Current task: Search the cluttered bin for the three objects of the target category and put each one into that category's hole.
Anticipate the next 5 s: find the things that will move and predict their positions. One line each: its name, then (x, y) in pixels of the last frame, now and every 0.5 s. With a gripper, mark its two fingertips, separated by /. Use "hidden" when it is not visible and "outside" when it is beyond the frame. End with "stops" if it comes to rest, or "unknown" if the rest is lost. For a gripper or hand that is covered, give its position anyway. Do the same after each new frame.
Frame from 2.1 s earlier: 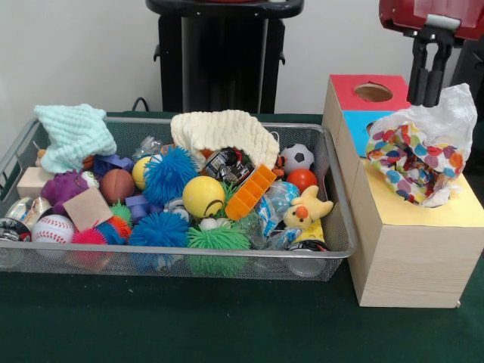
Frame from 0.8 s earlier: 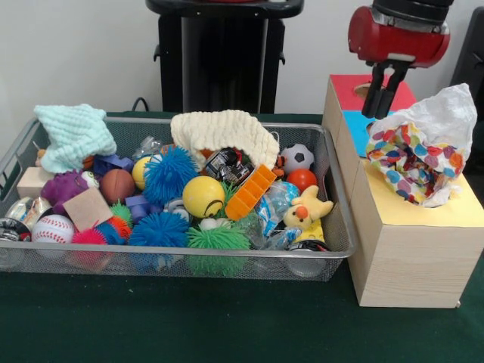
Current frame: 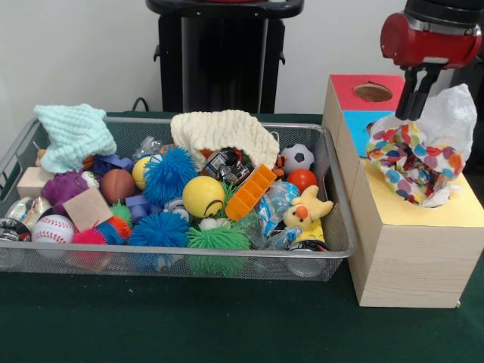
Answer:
crumpled polka-dot tissue paper: (422, 148) (422, 148) (422, 148) (421, 148) (417, 150) (415, 155) (415, 159) (424, 165) (437, 170) (433, 171) (431, 171)
gripper: (401, 120)/(401, 120) (422, 102)/(422, 102) (425, 100)/(425, 100) (414, 116)/(414, 116) (406, 129)/(406, 129) (407, 136)/(407, 136) (405, 144)/(405, 144) (422, 158)/(422, 158) (452, 177)/(452, 177) (440, 200)/(440, 200) (437, 205)/(437, 205)

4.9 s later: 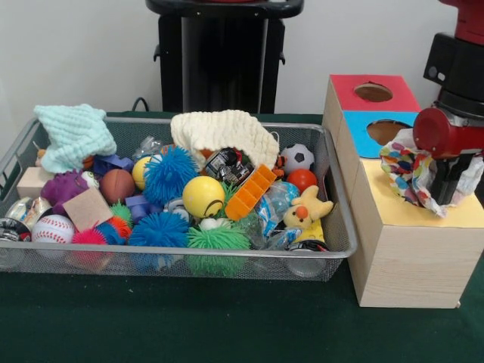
crumpled polka-dot tissue paper: (431, 171) (430, 172) (428, 172) (422, 172) (419, 175) (421, 181) (423, 181) (423, 181) (420, 177) (417, 172) (418, 170)
gripper: (437, 205)/(437, 205) (432, 207)/(432, 207) (429, 206)/(429, 206) (415, 203)/(415, 203) (412, 206)/(412, 206) (419, 232)/(419, 232) (421, 235)/(421, 235) (420, 234)/(420, 234) (414, 221)/(414, 221) (415, 202)/(415, 202) (419, 191)/(419, 191)

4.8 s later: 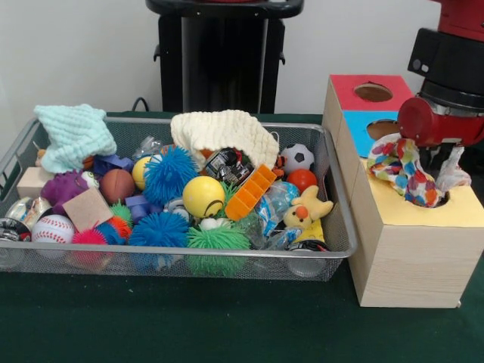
crumpled polka-dot tissue paper: (417, 170) (418, 169) (415, 173) (416, 179) (420, 182) (422, 183) (422, 183) (422, 183) (420, 182) (419, 181) (419, 178)
gripper: (418, 193)/(418, 193) (420, 189)/(420, 189) (411, 202)/(411, 202) (411, 224)/(411, 224) (419, 233)/(419, 233) (424, 239)/(424, 239) (423, 239)/(423, 239) (423, 238)/(423, 238) (422, 237)/(422, 237) (421, 237)/(421, 237) (417, 229)/(417, 229)

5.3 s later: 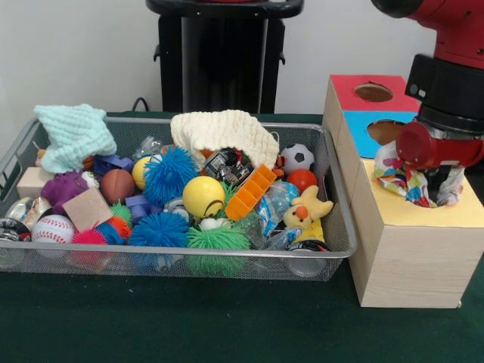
gripper: (417, 216)/(417, 216) (428, 189)/(428, 189) (438, 176)/(438, 176) (438, 169)/(438, 169) (461, 148)/(461, 148) (481, 108)/(481, 108) (472, 92)/(472, 92) (437, 100)/(437, 100) (421, 109)/(421, 109) (409, 122)/(409, 122) (405, 128)/(405, 128)

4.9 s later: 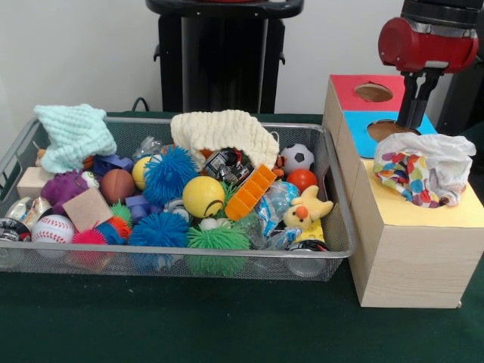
gripper: (405, 127)/(405, 127) (406, 128)/(406, 128) (409, 127)/(409, 127) (416, 134)/(416, 134) (413, 146)/(413, 146) (410, 149)/(410, 149) (410, 150)/(410, 150) (408, 155)/(408, 155) (410, 159)/(410, 159) (410, 163)/(410, 163) (412, 174)/(412, 174)

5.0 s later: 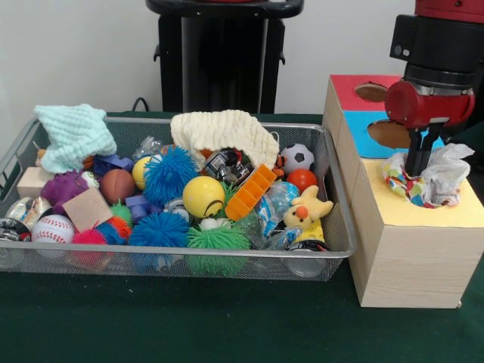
crumpled polka-dot tissue paper: (427, 175) (429, 178) (431, 183) (435, 190) (438, 194) (437, 193) (434, 190) stops
gripper: (412, 175)/(412, 175) (416, 184)/(416, 184) (421, 194)/(421, 194) (421, 222)/(421, 222) (429, 229)/(429, 229) (428, 227)/(428, 227) (417, 183)/(417, 183) (438, 131)/(438, 131) (445, 128)/(445, 128) (441, 146)/(441, 146) (434, 163)/(434, 163)

